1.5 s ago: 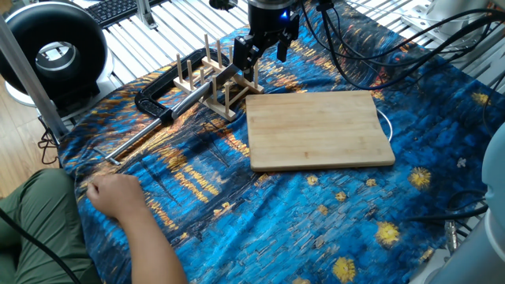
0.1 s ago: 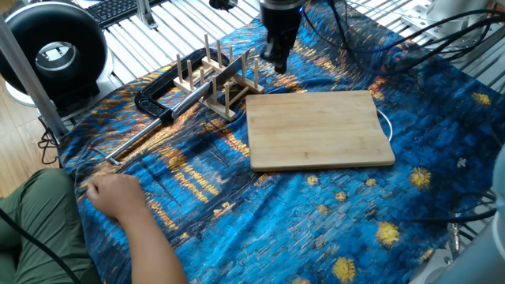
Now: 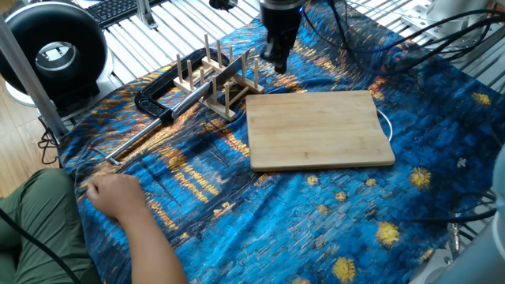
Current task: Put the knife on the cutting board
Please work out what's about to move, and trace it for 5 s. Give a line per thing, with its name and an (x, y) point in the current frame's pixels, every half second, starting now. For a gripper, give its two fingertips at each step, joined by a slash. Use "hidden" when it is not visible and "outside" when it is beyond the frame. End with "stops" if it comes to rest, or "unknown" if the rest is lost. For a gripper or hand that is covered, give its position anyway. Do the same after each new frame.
gripper: (281, 72)/(281, 71) (277, 68)/(277, 63) (269, 71)/(263, 58) (268, 75)/(257, 62) (277, 79)/(253, 55) (282, 81)/(255, 57) (280, 83)/(254, 58) (278, 84)/(252, 61) (266, 85)/(242, 62) (264, 85)/(242, 61) (259, 79)/(237, 56)

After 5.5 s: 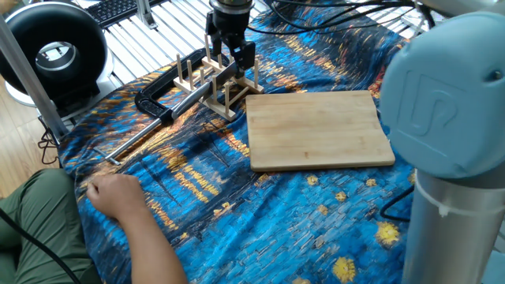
steel cleaver knife: (215, 84) (215, 84) (215, 84) (215, 84) (215, 84) (215, 84) (215, 84) (214, 84) (213, 84) (210, 80) (208, 70)
gripper: (239, 77)/(218, 57) (240, 77)/(221, 58) (234, 79)/(216, 61) (233, 81)/(216, 65) (234, 86)/(219, 71) (233, 87)/(217, 73) (234, 83)/(218, 73) (233, 82)/(220, 74) (225, 77)/(225, 77) (220, 73)/(219, 73) (220, 64)/(219, 64)

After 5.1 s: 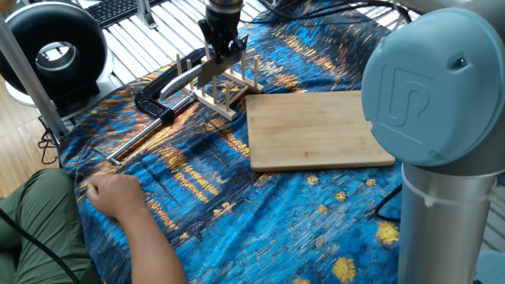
steel cleaver knife: (208, 68) (209, 60) (214, 52) (221, 45) (222, 39) (211, 41) (225, 47) (232, 52) (255, 46) (286, 47) (306, 53)
gripper: (220, 63)/(220, 63) (222, 54)/(222, 54) (227, 48)/(227, 48) (233, 47)/(232, 47) (228, 38)/(228, 38) (220, 43)/(220, 42) (234, 49)/(234, 49) (240, 54)/(240, 54) (263, 45)/(263, 45) (298, 49)/(298, 48) (312, 56)/(312, 55)

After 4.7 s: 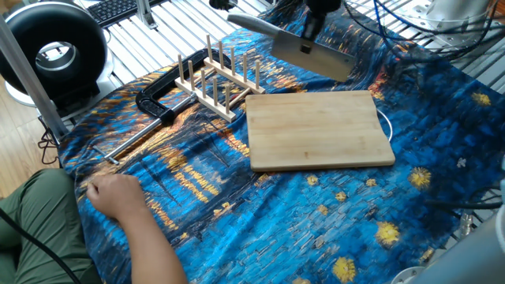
steel cleaver knife: (297, 49) (311, 55) (317, 56) (326, 60) (330, 64) (326, 67) (321, 74) (318, 80) (317, 83) (317, 88) (318, 88)
gripper: (305, 52)/(306, 52) (317, 58)/(317, 58) (323, 59)/(323, 59) (332, 62)/(332, 62) (338, 63)/(338, 63) (331, 71)/(331, 70) (325, 78)/(325, 78) (322, 82)/(322, 82) (322, 84)/(323, 82) (320, 91)/(325, 80) (322, 92)/(325, 81)

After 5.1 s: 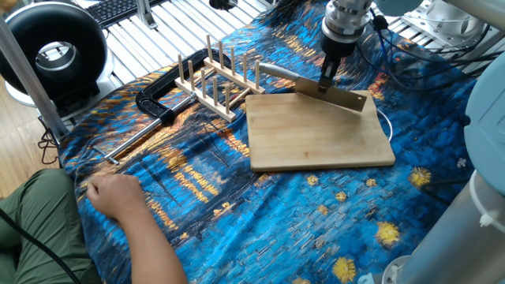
steel cleaver knife: (318, 88) (320, 84) (326, 84) (333, 86) (332, 88) (332, 90) (331, 95) (333, 108) (335, 115) stops
gripper: (322, 91)/(326, 81) (327, 86)/(327, 86) (334, 86)/(334, 85) (339, 91)/(342, 84) (337, 96)/(342, 81) (336, 99)/(342, 76) (337, 100)/(342, 76) (334, 103)/(339, 79) (329, 107)/(334, 82) (324, 104)/(333, 82) (320, 95)/(328, 82)

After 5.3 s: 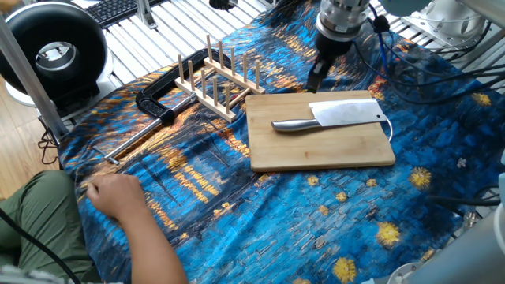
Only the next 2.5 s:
gripper: (311, 91)/(321, 77) (314, 87)/(325, 72) (300, 84)/(315, 71) (284, 80)/(300, 72) (290, 82)/(305, 76) (294, 84)/(308, 78)

